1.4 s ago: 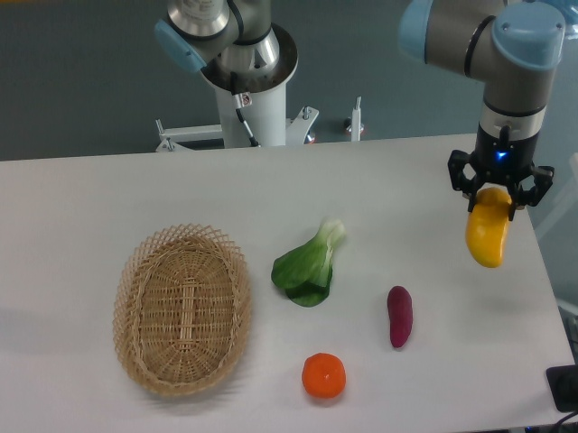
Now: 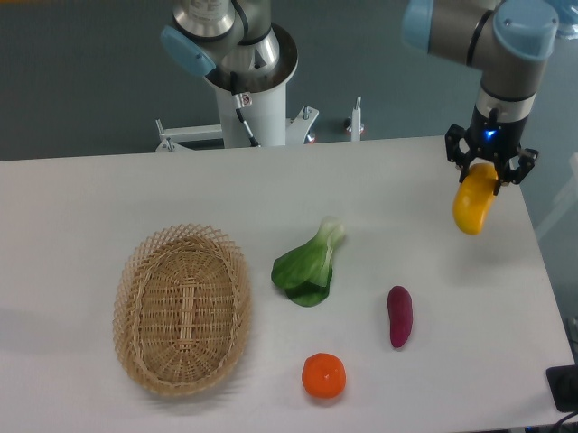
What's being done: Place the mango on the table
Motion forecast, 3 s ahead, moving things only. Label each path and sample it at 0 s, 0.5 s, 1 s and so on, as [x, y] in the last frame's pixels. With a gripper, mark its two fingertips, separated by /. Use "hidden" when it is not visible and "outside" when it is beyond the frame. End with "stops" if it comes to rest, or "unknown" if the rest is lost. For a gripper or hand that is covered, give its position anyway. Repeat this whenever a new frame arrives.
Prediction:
yellow mango: [474, 198] [472, 215] [471, 231] [458, 233] [445, 236] stops
gripper: [493, 188]/[463, 177] [494, 211]/[465, 201] [487, 222]/[458, 214] [471, 226]/[442, 217] [457, 227]/[428, 216] [485, 224]/[439, 210] [515, 217]/[464, 204]

